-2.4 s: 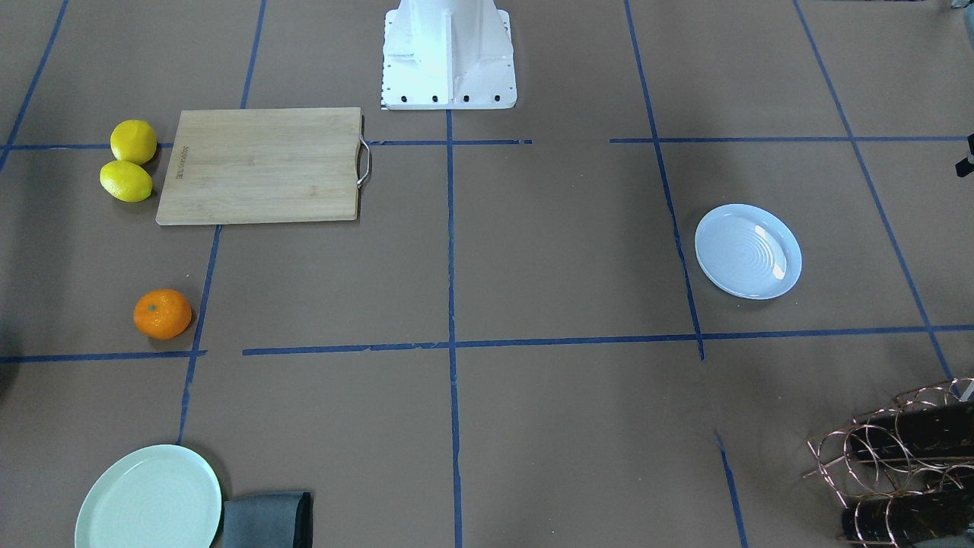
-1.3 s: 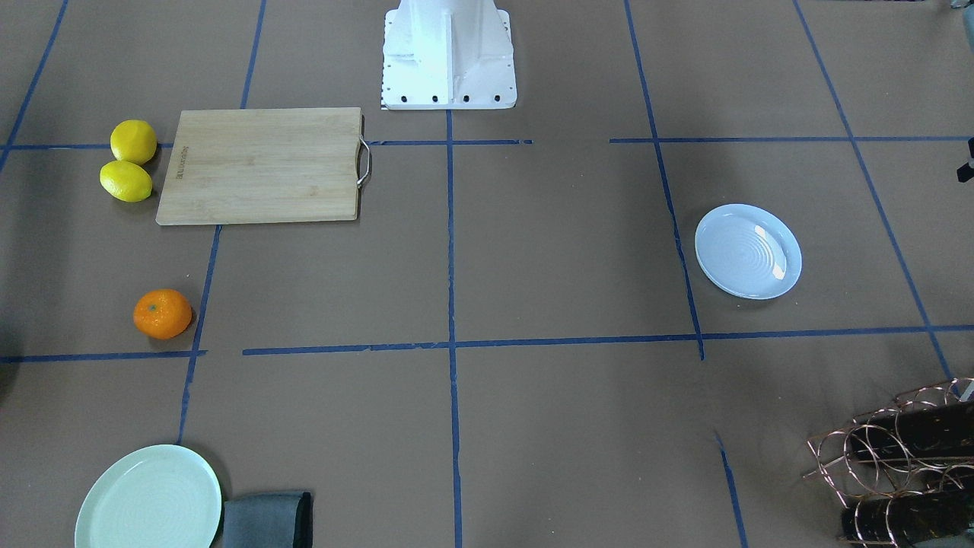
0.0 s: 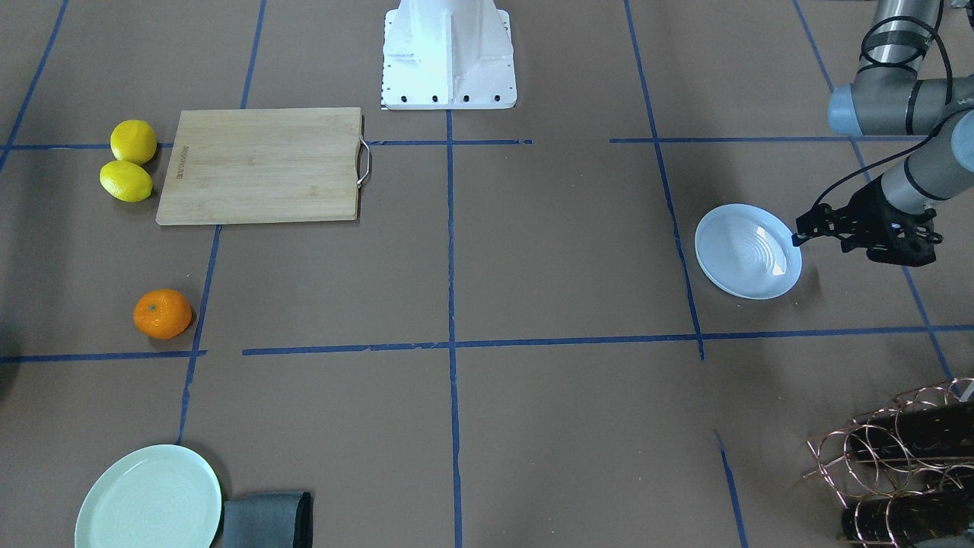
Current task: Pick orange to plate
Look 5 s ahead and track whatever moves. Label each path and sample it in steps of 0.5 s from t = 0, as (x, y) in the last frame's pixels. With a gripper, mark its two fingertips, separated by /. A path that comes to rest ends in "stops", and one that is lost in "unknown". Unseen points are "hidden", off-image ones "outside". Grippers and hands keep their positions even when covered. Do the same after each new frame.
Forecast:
pale blue plate: (747, 251) (747, 251) (747, 251) (747, 251) (705, 249) (618, 246) (531, 242) (483, 245) (460, 251) (438, 257) (438, 257)
robot's left gripper: (840, 248)/(795, 242) (821, 250)/(781, 244) (810, 251)/(783, 246) (803, 252)/(777, 248) (784, 254)/(781, 253) (730, 260)/(729, 260) (603, 251)/(601, 250) (512, 253)/(510, 253) (496, 259)/(494, 259) (497, 258)/(471, 251) (510, 260)/(467, 248)
robot's right gripper: outside outside outside outside outside outside outside outside outside (23, 232)/outside (126, 276)/(67, 280)

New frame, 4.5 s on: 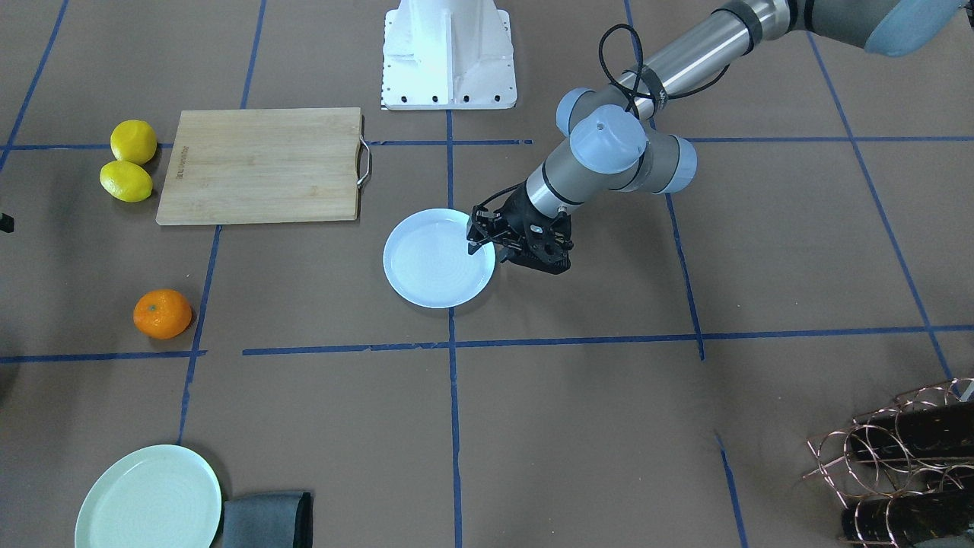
orange: (163, 314) (163, 314) (163, 314) (163, 314) (163, 314) (167, 314) (185, 316) (274, 290) (368, 262) (428, 245) (434, 246)
robot's left gripper: (495, 258)/(472, 251) (509, 259)/(467, 248) (513, 262)/(470, 250) (513, 263)/(470, 251) (513, 262)/(469, 250) (517, 259)/(472, 246) (609, 253)/(564, 232) (729, 251)/(683, 226) (770, 247)/(722, 224) stops
robot's right gripper: (14, 228)/outside (122, 273)/(63, 278) (165, 298)/(110, 300) (184, 308)/(129, 310) (192, 311)/(137, 313) (195, 318)/(150, 319) (216, 317)/(172, 318) (343, 289)/(303, 288) (440, 252)/(401, 250) (458, 253)/(419, 250) (462, 253)/(419, 250)

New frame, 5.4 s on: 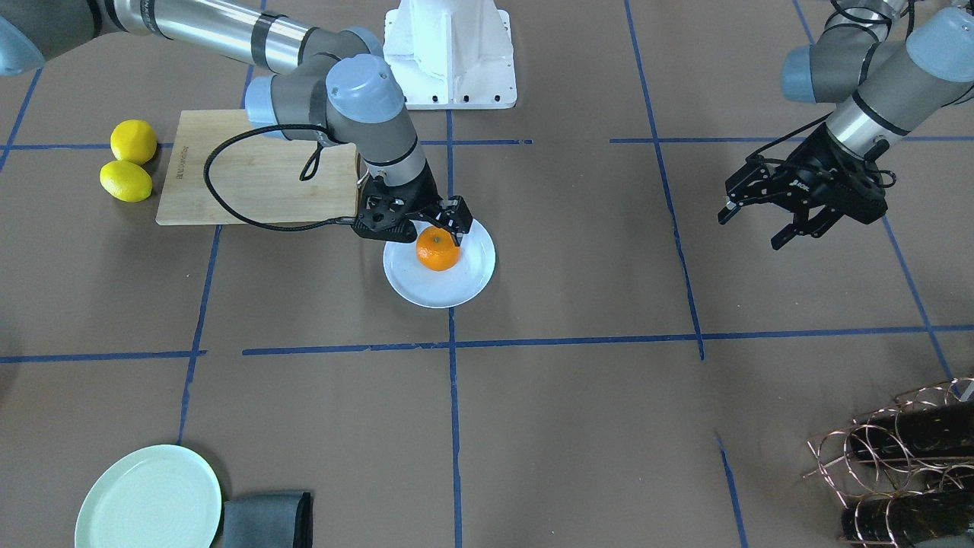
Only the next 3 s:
robot's left gripper: (771, 246)/(721, 222) (775, 248)/(726, 224) (885, 254)/(827, 229) outside/(959, 200) outside outside outside
robot's right gripper: (457, 243)/(408, 237) (352, 209)/(299, 208) (149, 217)/(89, 227) outside outside outside outside

